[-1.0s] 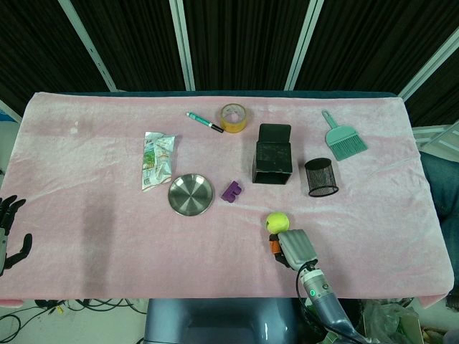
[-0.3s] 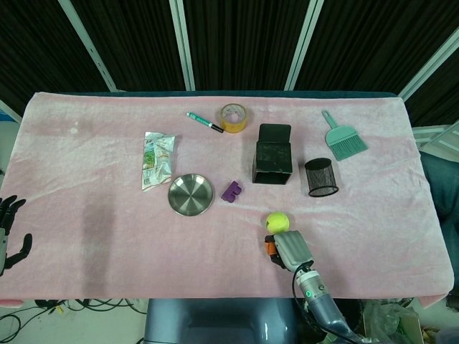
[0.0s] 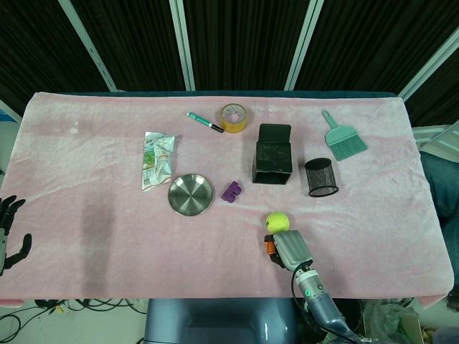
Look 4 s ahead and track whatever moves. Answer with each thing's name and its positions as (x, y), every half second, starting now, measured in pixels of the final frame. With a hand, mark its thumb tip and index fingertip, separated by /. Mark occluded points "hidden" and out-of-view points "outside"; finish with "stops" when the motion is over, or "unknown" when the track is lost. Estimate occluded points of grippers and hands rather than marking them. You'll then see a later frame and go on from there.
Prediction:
yellow tennis ball: (278, 223) (278, 223) (273, 214) (266, 196) (269, 176) hidden hidden (276, 166) (276, 166)
right robot hand: (269, 242)/(274, 244) (268, 242)/(273, 244) (260, 234)/(265, 235) (256, 213)/(262, 214) (260, 191)/(265, 193) (265, 178)/(270, 179) (267, 184)/(272, 185) (295, 204)/(293, 193) (335, 226)/(322, 197)

